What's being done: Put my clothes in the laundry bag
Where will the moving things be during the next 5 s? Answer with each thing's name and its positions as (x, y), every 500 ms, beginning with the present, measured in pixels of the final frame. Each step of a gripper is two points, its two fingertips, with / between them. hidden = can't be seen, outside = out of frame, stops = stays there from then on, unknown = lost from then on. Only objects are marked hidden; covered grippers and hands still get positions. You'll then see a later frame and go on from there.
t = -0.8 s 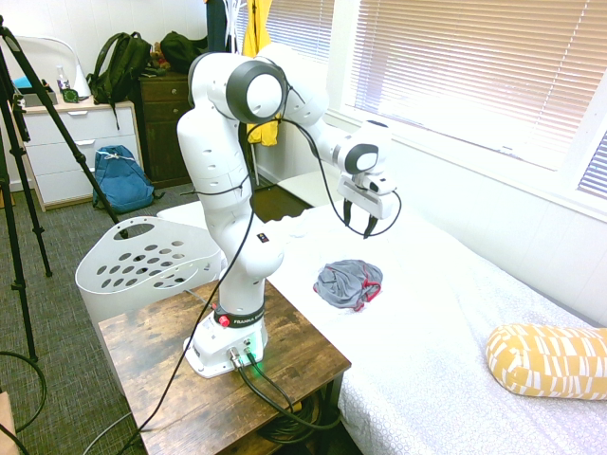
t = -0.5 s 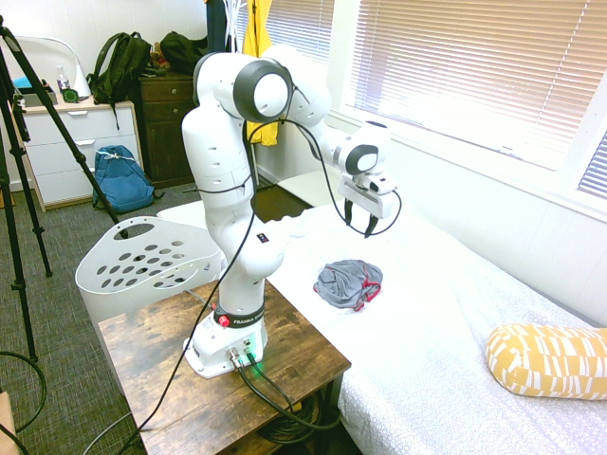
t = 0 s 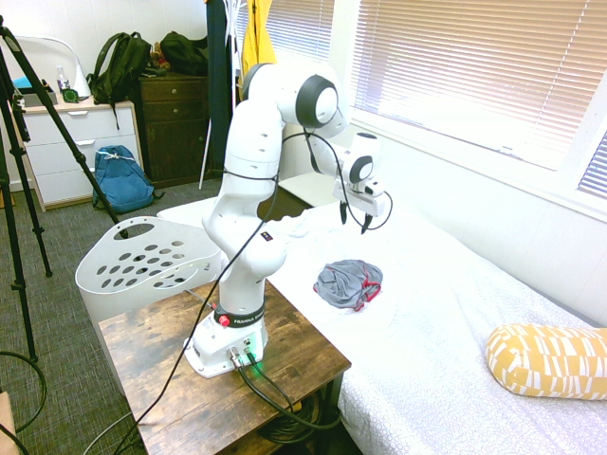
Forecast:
grey garment with red trim: (348, 283) (348, 283) (348, 283) (348, 283) (348, 283) (349, 279) (351, 274) (346, 256) (320, 214) (271, 179) (207, 179)
gripper: (361, 235)/(344, 226) (355, 273)/(339, 264) (349, 295)/(334, 286) (347, 295)/(333, 285) (343, 292)/(334, 287) (340, 291)/(339, 290) (342, 279)/(341, 279) (348, 227)/(347, 227) (329, 165)/(328, 165) (276, 136)/(275, 136) (206, 135)/(205, 135)

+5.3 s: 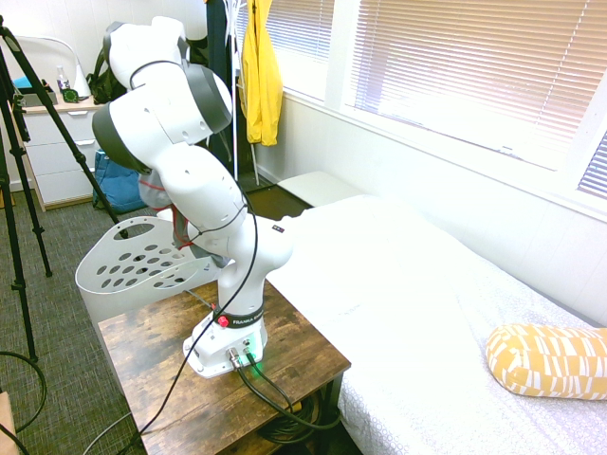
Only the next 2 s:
grey garment with red trim: (175, 197) (153, 234) (154, 240) hidden hidden
gripper: (165, 161)/(163, 161) (144, 200)/(143, 200) (147, 206)/(145, 205) (156, 205)/(143, 204) (230, 191)/(210, 189)

